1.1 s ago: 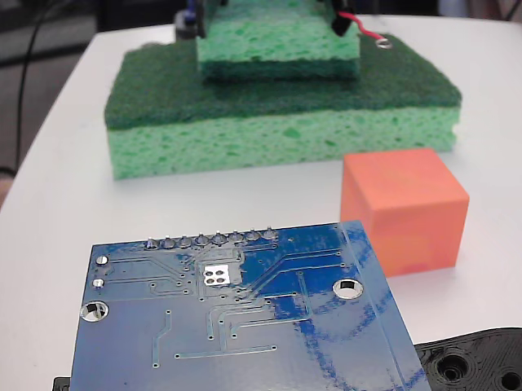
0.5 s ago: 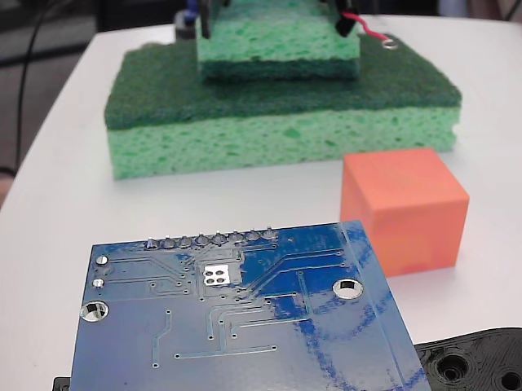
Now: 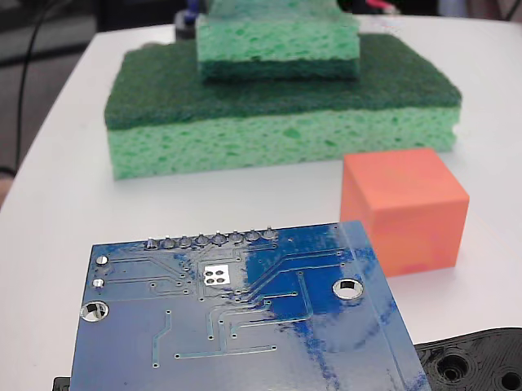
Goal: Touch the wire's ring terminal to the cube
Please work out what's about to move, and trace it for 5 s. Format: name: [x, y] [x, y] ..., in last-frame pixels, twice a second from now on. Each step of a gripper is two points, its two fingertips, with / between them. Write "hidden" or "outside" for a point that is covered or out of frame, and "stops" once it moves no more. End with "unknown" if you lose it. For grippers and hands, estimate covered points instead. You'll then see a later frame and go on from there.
red wire with ring terminal: [379, 4] [415, 3] [414, 42] [403, 91] [398, 115] [396, 123] [394, 132] hidden hidden hidden hidden
black robot gripper: [204, 12]/[346, 11] outside outside [223, 78]/[373, 80] [224, 81]/[372, 84] [225, 87]/[371, 91] [227, 92]/[370, 98] outside outside outside outside

